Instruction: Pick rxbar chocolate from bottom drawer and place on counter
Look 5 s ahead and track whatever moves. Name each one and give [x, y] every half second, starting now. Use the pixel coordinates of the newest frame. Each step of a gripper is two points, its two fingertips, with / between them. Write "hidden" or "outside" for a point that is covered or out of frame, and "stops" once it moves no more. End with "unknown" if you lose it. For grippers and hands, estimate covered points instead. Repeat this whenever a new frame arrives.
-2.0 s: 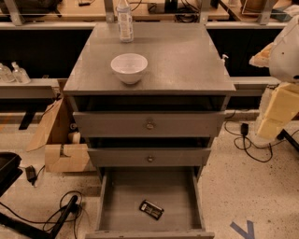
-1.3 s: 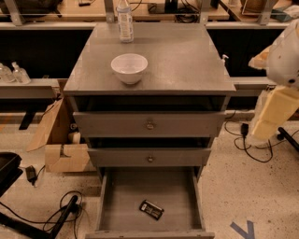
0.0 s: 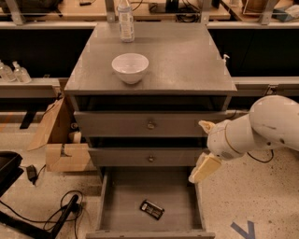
robot gripper: [192, 180]/[199, 123] [187, 173]/[199, 120] [182, 173]/[196, 122] [166, 188]/[180, 141] [159, 195]/[173, 152] [156, 200]/[170, 158] [156, 203]/[170, 162] [150, 207]/[163, 168] [144, 213]/[155, 176] [144, 214]/[154, 178] [146, 216]/[154, 181]

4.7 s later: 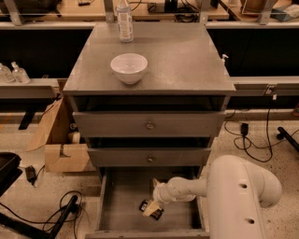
black rxbar chocolate bar: [151, 210] [151, 210] [151, 210] [151, 210] [151, 210] [151, 210] [151, 212] [152, 214] [153, 213] [155, 212] [166, 206]
robot gripper: [144, 215]/[154, 179] [146, 217]/[155, 182] [146, 221]/[154, 187] [145, 227]/[153, 193] [143, 228]/[153, 196] [142, 225]/[152, 197] [143, 220]/[150, 202] [145, 218]/[148, 205] [146, 218]/[149, 204] [147, 218]/[150, 202] [157, 211]/[160, 194]

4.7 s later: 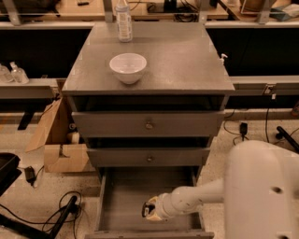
black rxbar chocolate bar: [155, 212] [171, 203] [186, 194] [199, 188] [201, 187] [201, 161] [199, 120] [193, 81] [193, 59] [193, 56] [186, 62]
robot gripper: [147, 218]/[150, 201] [162, 207]/[165, 191] [176, 197]/[179, 181] [188, 189]/[191, 173] [190, 189]/[193, 172] [189, 162]/[192, 145] [184, 121]/[189, 105] [178, 81]/[183, 66] [177, 58]/[183, 44] [178, 55]/[183, 41] [171, 61]/[178, 50]

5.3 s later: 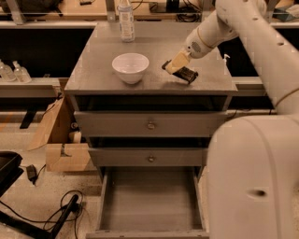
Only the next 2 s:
black rxbar chocolate bar: [180, 72] [182, 60] [183, 48] [184, 41] [183, 42]
robot gripper: [166, 70]/[172, 62] [168, 58]/[174, 50] [170, 46]/[175, 38] [171, 39]/[176, 30] [171, 39]/[177, 30]

